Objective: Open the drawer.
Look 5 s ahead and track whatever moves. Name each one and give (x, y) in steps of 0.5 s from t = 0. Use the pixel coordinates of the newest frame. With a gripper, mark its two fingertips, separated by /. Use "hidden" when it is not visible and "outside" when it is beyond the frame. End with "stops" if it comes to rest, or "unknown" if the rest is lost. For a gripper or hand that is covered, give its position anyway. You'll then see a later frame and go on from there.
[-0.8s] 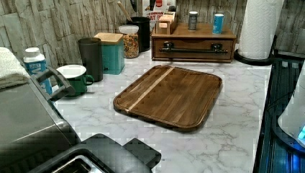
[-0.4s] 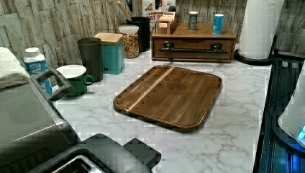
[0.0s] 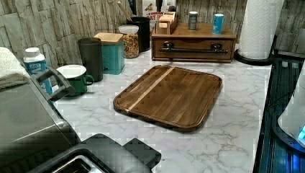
black robot gripper: (135, 13)/(159, 11) (154, 24)/(168, 20) (174, 29)/(195, 7) (181, 30)/(205, 14) (193, 37)/(218, 24) (191, 43)/(215, 34) (193, 49)/(218, 41) (197, 55)/(222, 48) (198, 61)/(222, 53) (198, 63)/(222, 54) (197, 64)/(223, 54)

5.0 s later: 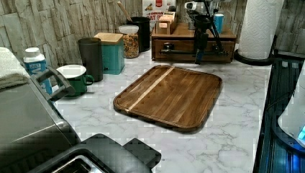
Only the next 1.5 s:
wooden drawer with black handle: (193, 48) (194, 51) (195, 56) (196, 59)
black robot gripper: (197, 64)/(223, 54) (196, 69)/(221, 60) (198, 79)/(224, 68) (195, 81)/(221, 71)

